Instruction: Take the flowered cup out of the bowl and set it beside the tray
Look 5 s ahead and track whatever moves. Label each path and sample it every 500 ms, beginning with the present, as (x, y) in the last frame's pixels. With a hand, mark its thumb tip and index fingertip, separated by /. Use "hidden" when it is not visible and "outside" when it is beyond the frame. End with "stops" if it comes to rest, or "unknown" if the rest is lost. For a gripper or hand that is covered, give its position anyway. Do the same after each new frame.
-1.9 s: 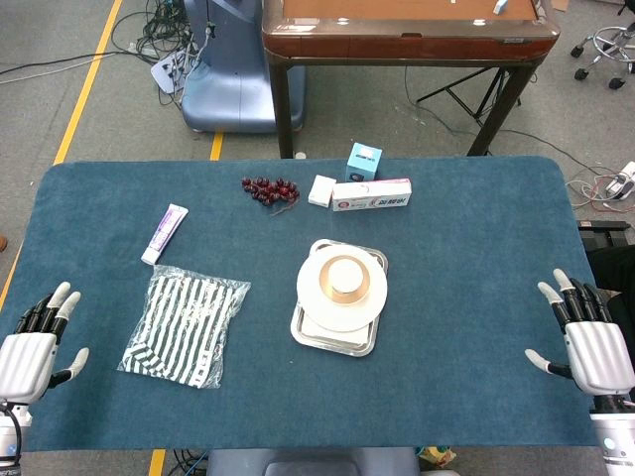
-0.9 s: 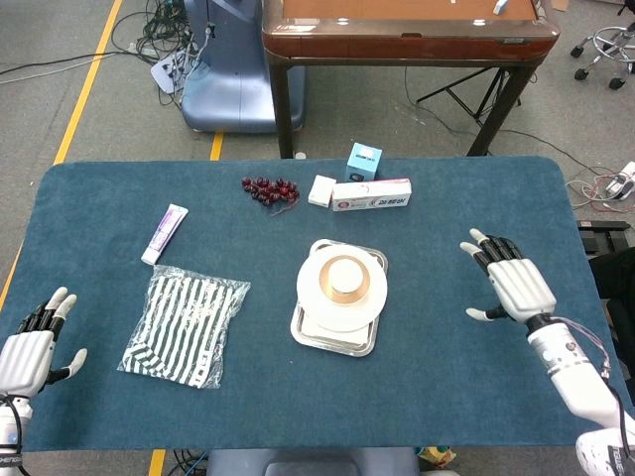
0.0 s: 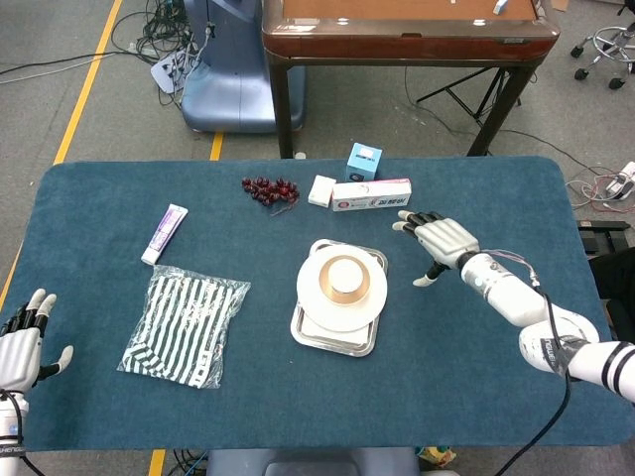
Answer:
white flowered paper cup: (345, 277) (345, 277) (345, 277) (345, 277) (345, 277) (345, 277) (346, 277) (346, 275) (352, 274) (361, 277) (387, 281)
left robot hand: (70, 347)/(55, 296) (65, 349)/(48, 298) (63, 349)/(44, 298) (60, 349)/(40, 298) (53, 352)/(32, 302) (51, 355)/(29, 305) (52, 354)/(30, 303) (53, 352)/(31, 302) (57, 349)/(37, 298) (64, 346)/(46, 295) (71, 347)/(54, 296)
right robot hand: (414, 283)/(393, 226) (386, 292)/(358, 239) (369, 295)/(339, 245) (359, 295)/(329, 247) (354, 296)/(328, 252) (353, 295)/(332, 258) (354, 293)/(338, 260) (352, 289)/(340, 258) (358, 287)/(345, 257) (367, 292)/(354, 261) (391, 298)/(378, 265)

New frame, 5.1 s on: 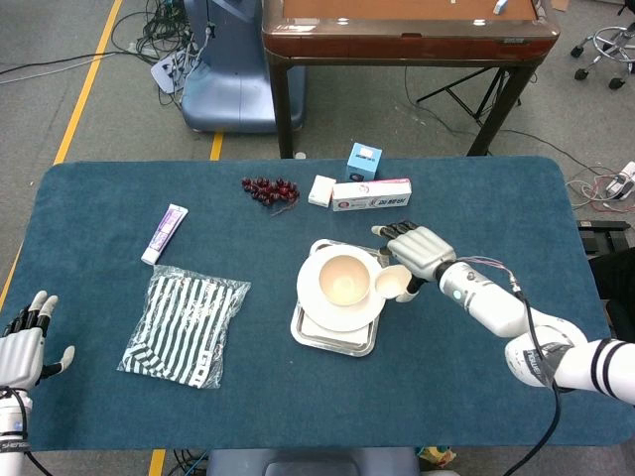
white flowered paper cup: (393, 282) (430, 300) (449, 315) (445, 322) (443, 324) stops
left robot hand: (72, 347)/(56, 297) (85, 344)/(72, 293) (94, 345)/(81, 294) (95, 349)/(83, 299) (93, 351)/(81, 301) (91, 352)/(78, 301) (90, 351)/(77, 300) (97, 348)/(84, 298) (117, 347)/(109, 295) (137, 351)/(136, 298) (148, 355)/(151, 302)
right robot hand: (397, 299)/(384, 266) (434, 318)/(423, 284) (451, 333)/(441, 298) (447, 338)/(437, 306) (446, 339)/(436, 307) (447, 342)/(436, 310) (453, 344)/(432, 299) (474, 341)/(448, 282) (508, 337)/(492, 270) (539, 355)/(539, 288) (549, 383)/(558, 319)

